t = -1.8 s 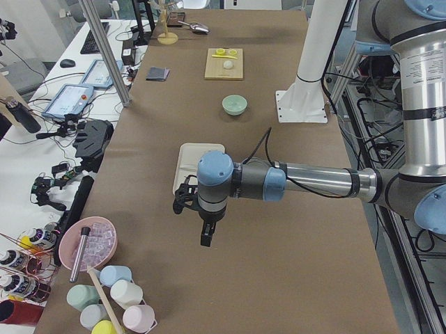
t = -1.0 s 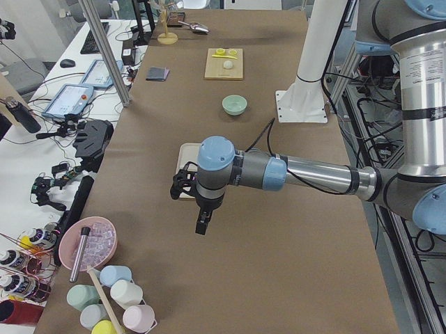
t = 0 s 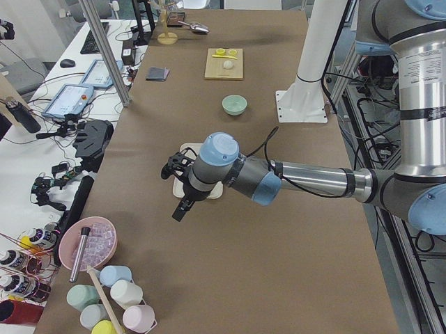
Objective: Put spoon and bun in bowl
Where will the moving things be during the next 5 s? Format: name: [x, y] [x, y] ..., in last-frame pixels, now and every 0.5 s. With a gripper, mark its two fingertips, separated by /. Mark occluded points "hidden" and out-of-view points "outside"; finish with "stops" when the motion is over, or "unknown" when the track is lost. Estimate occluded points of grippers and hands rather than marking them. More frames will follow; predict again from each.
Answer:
white spoon: hidden hidden hidden [192, 168] [192, 168] [192, 167] [192, 164] [194, 149] [199, 122] [210, 115] [221, 107]
left gripper: [176, 221]/[177, 217] [172, 199]/[174, 196] [175, 185]/[177, 182] [179, 172]/[180, 170] [183, 171]/[184, 168] [186, 169]/[187, 166] [187, 165]/[188, 163] [191, 151]/[192, 149] [200, 127]/[200, 124] [211, 119]/[211, 116] [222, 111]/[222, 108]

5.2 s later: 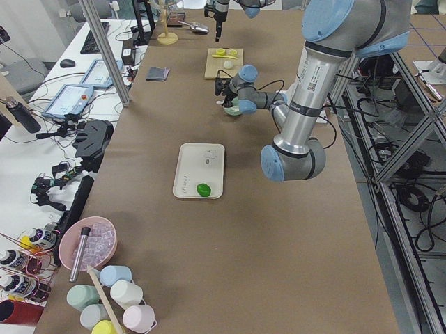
white bun: [228, 65] [228, 65] [228, 65] [228, 67] [228, 71] [228, 75] [232, 85] [236, 95] [238, 103] stops
left gripper: [227, 107]/[227, 104] [213, 128]/[214, 126] [199, 150]/[200, 147] [192, 161]/[194, 158] [192, 162]/[193, 159] [192, 164]/[193, 161] [192, 165]/[193, 162] [192, 166]/[193, 163] [194, 171]/[194, 168] [197, 190]/[198, 187] [198, 211]/[199, 208]
right gripper: [217, 42]/[217, 40] [221, 51]/[221, 48] [225, 60]/[225, 57] [227, 67]/[228, 64] [228, 72]/[228, 69] [229, 77]/[229, 74] [230, 83]/[231, 80] [232, 89]/[233, 86] [229, 89]/[230, 87] [217, 74]/[218, 71] [219, 51]/[219, 49]

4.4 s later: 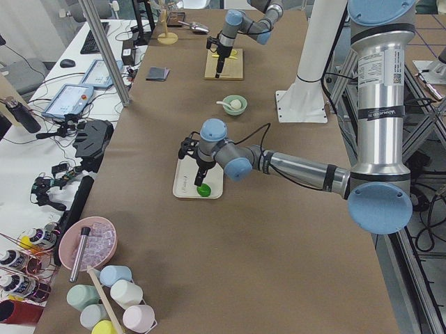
left gripper: [197, 186]/[198, 183] [198, 207]/[198, 204] [198, 229]/[199, 225] [199, 237]/[200, 234] [200, 235]/[201, 232] [201, 234]/[201, 231] stops
right gripper: [217, 78]/[217, 75] [218, 55]/[219, 52] [220, 32]/[220, 30] [225, 17]/[225, 16] [230, 13]/[230, 12] stops

